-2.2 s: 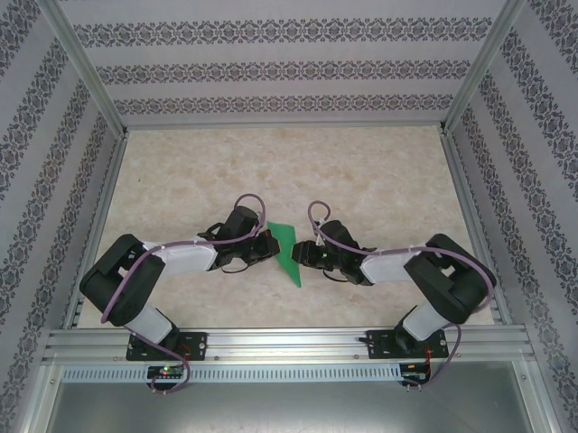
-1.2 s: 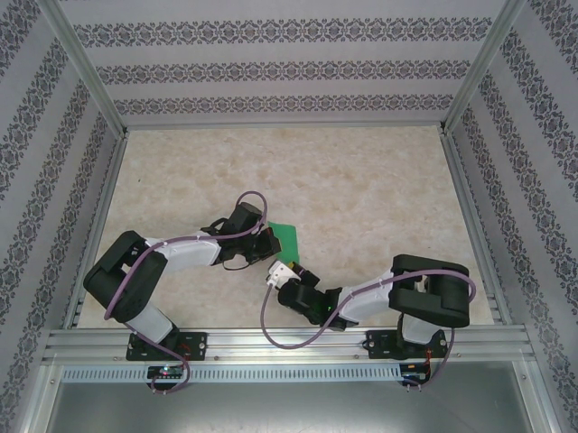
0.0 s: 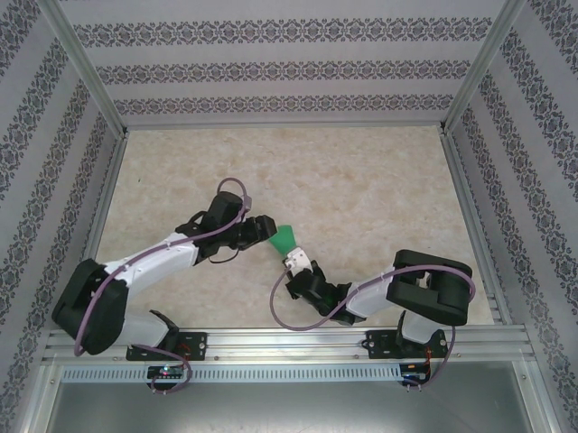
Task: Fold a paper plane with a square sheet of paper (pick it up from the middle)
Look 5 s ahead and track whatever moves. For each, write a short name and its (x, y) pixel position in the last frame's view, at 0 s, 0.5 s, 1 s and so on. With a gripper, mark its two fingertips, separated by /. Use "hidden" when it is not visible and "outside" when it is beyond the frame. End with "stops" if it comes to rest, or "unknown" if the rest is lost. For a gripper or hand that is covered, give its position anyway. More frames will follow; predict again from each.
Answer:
green folded paper: (285, 246) (282, 248) (280, 248) (277, 248) (275, 250) (275, 250) (278, 250) (280, 249) (276, 247) (269, 247) (265, 247)
robot's left gripper: (261, 238)/(275, 230) (257, 238)/(268, 232) (262, 243)/(272, 237) (259, 253)/(277, 243) (264, 252)/(278, 243) (269, 250)/(273, 248) (271, 249)/(273, 248) (272, 248)/(273, 247) (265, 249)/(276, 243) (248, 235)/(265, 226) (249, 250)/(260, 244)
robot's right gripper: (289, 266)/(289, 266) (285, 269)/(285, 269) (285, 267)/(285, 267) (278, 268)/(278, 268) (277, 273)/(278, 273) (275, 277)/(282, 272) (282, 279)/(290, 271) (287, 272)/(289, 270) (286, 274)/(286, 274) (277, 271)/(277, 271) (271, 271)/(271, 271)

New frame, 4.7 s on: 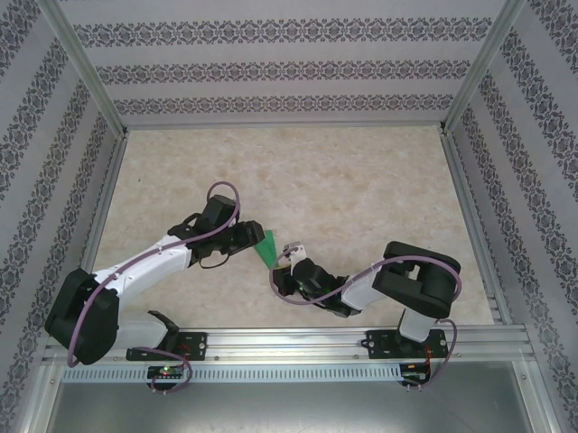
robot's left gripper: (247, 243)/(261, 236) (252, 250)/(263, 245) (266, 249)/(275, 244) (269, 254)/(278, 249) (270, 254)/(278, 248) (271, 253)/(279, 248) stops
robot's right gripper: (273, 272)/(273, 272) (269, 269)/(269, 269) (269, 269)/(269, 269) (267, 268)/(269, 269) (270, 270)/(273, 271) (272, 271)/(275, 273) (277, 275)/(278, 276) (277, 276)/(279, 277) (278, 279)/(281, 280) (282, 282)/(282, 282) (287, 278)/(293, 279)

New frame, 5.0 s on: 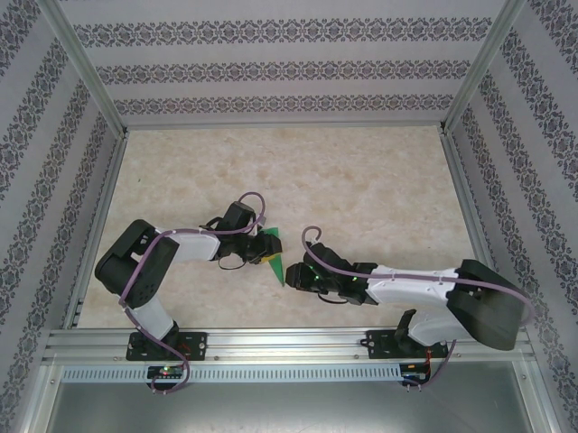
robot's left gripper: (274, 256)/(281, 251) (274, 255)/(282, 251) (274, 256)/(282, 251) (275, 256)/(282, 252) (275, 256)/(282, 252) (275, 255)/(282, 251) (275, 255)/(284, 250) (273, 230)/(283, 225) (269, 249)/(277, 245) stops
robot's right gripper: (287, 278)/(293, 279) (272, 274)/(272, 274) (276, 279)/(276, 279) (273, 277)/(274, 277) (272, 277)/(272, 277) (271, 267)/(271, 267) (273, 272)/(273, 272) stops

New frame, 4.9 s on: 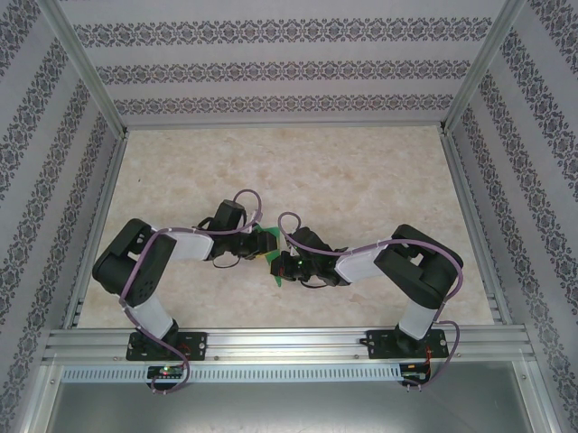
robot's left gripper: (270, 250)/(278, 247) (270, 250)/(278, 245) (271, 248)/(279, 243) (268, 239)/(276, 234) (267, 234)/(275, 229) (258, 214)/(267, 208) (258, 214)/(262, 212) (270, 240)/(273, 239) (272, 246)/(274, 245) stops

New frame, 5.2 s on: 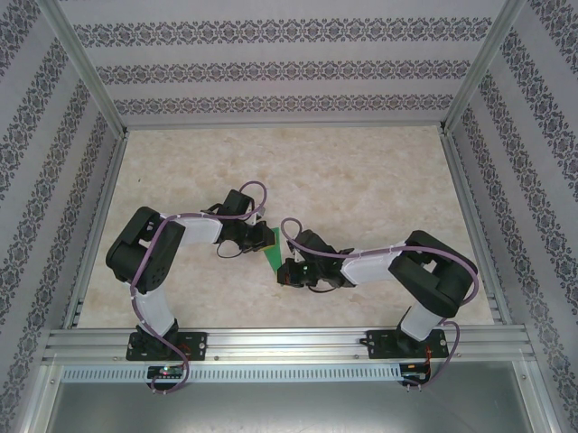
robot's left gripper: (272, 245)/(274, 244) (272, 245)/(275, 244) (247, 229)/(266, 222) (248, 245)/(272, 238) (254, 250)/(271, 245) (258, 252)/(259, 252) (254, 257)/(254, 257) stops
robot's right gripper: (278, 281)/(278, 281) (276, 288)/(277, 288) (297, 247)/(307, 250) (294, 242)/(304, 245) (292, 241)/(302, 244) (281, 247)/(291, 250) (269, 255)/(280, 257) (269, 248)/(282, 250) (264, 260)/(277, 260) stops

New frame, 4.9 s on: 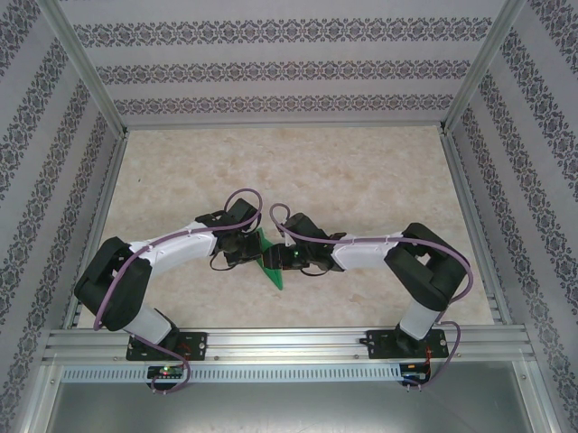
green folded paper: (268, 258) (268, 258) (278, 250) (289, 241) (293, 237) stops
robot's left gripper: (255, 257)/(256, 257) (255, 257)/(255, 257) (248, 246)/(259, 241) (221, 241)/(234, 234) (221, 243)/(234, 236) (221, 244)/(234, 236) (210, 233)/(230, 224) (164, 217)/(198, 207) (161, 208)/(194, 204) (164, 196)/(197, 194) (165, 202)/(197, 202)
robot's right gripper: (264, 263)/(275, 263) (264, 266)/(269, 266) (282, 249)/(282, 249) (292, 239)/(294, 239) (291, 246)/(297, 245) (287, 241)/(299, 241) (320, 191)/(351, 194) (397, 208)/(430, 218) (374, 192)/(406, 193) (384, 193)/(415, 197) (391, 186)/(423, 193)

